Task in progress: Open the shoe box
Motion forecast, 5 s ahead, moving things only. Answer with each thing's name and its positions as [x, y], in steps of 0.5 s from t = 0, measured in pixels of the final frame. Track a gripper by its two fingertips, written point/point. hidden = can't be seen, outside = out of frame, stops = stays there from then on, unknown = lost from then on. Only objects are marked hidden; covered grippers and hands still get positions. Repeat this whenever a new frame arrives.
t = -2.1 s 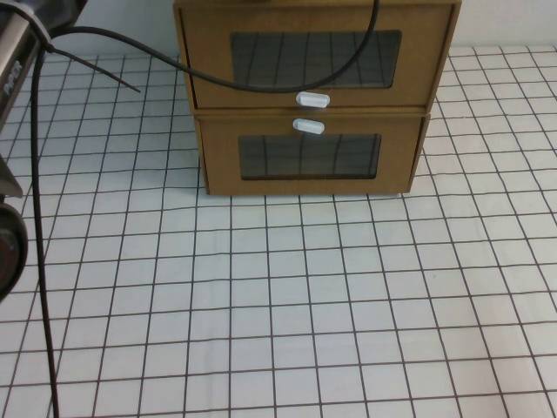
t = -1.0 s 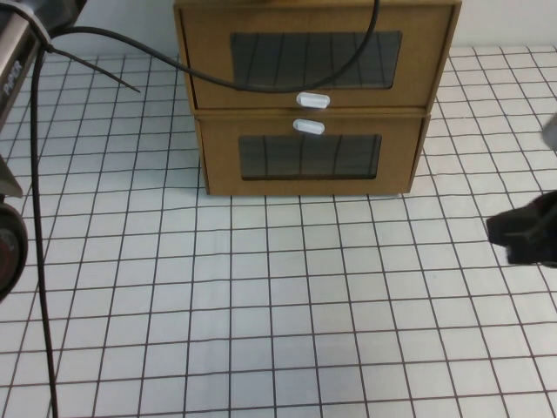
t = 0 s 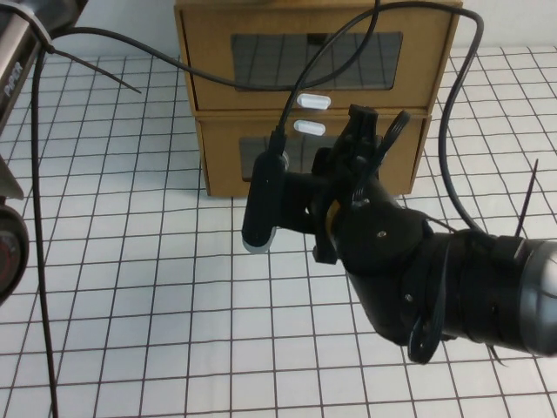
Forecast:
brown cardboard shoe box drawer: [316, 57] [317, 61] [317, 64] [318, 67] [318, 67] [319, 68] [323, 71] [331, 90] [339, 114] [346, 131] [347, 138]
right gripper: [326, 152]/[319, 181] [322, 135]/[316, 161] [318, 118]/[313, 140] [314, 101]/[310, 120] [311, 102]/[308, 116] [311, 104]/[310, 115] [317, 111]/[316, 119] [325, 154]/[324, 161] [334, 206]/[333, 214] [342, 235]/[341, 243] [343, 254]/[341, 268]

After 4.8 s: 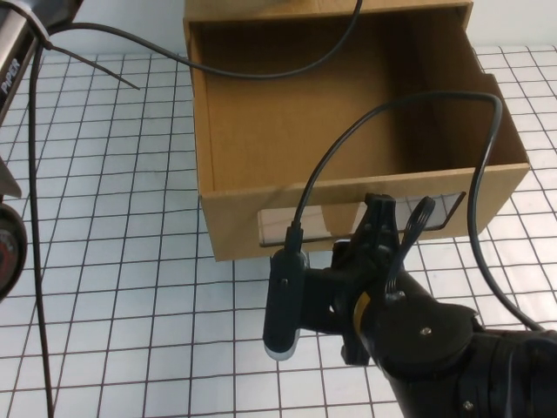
right gripper: [346, 243]/[345, 251] [339, 272]/[335, 294] outside outside outside outside outside outside outside outside outside

